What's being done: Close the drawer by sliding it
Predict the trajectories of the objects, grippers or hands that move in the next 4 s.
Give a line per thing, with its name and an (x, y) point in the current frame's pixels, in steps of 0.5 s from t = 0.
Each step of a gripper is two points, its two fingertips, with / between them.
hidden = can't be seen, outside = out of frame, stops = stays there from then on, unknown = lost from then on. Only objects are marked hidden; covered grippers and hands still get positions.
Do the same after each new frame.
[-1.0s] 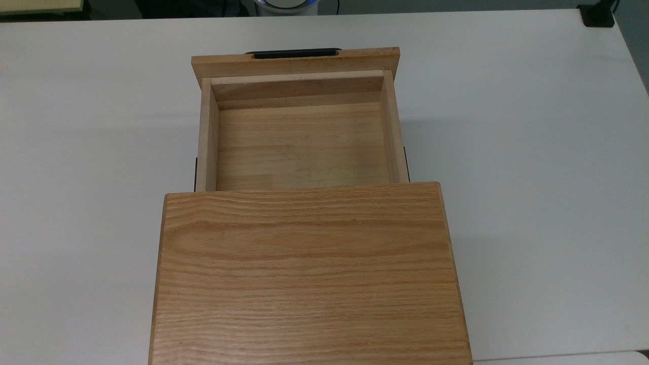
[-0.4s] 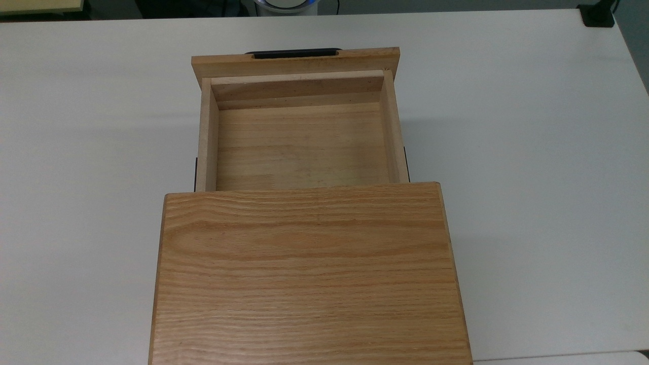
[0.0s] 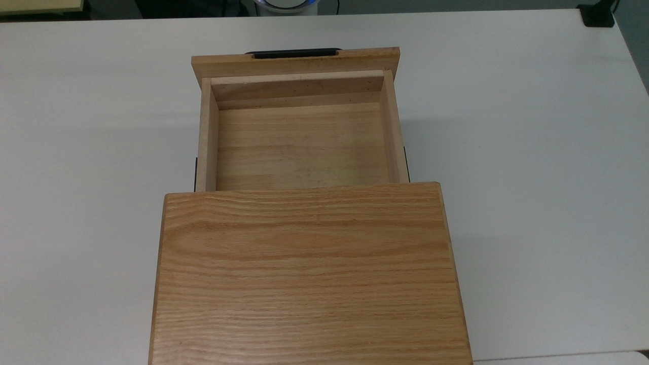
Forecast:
wooden drawer with black handle: (301, 137) (301, 137) (302, 143) (303, 175) (305, 226) (307, 277) stops
black robot gripper: outside outside outside (303, 99)/(308, 99) (301, 145)/(306, 145) (296, 189)/(301, 189) (291, 190)/(298, 190) (247, 97)/(280, 103) (206, 20)/(269, 34)

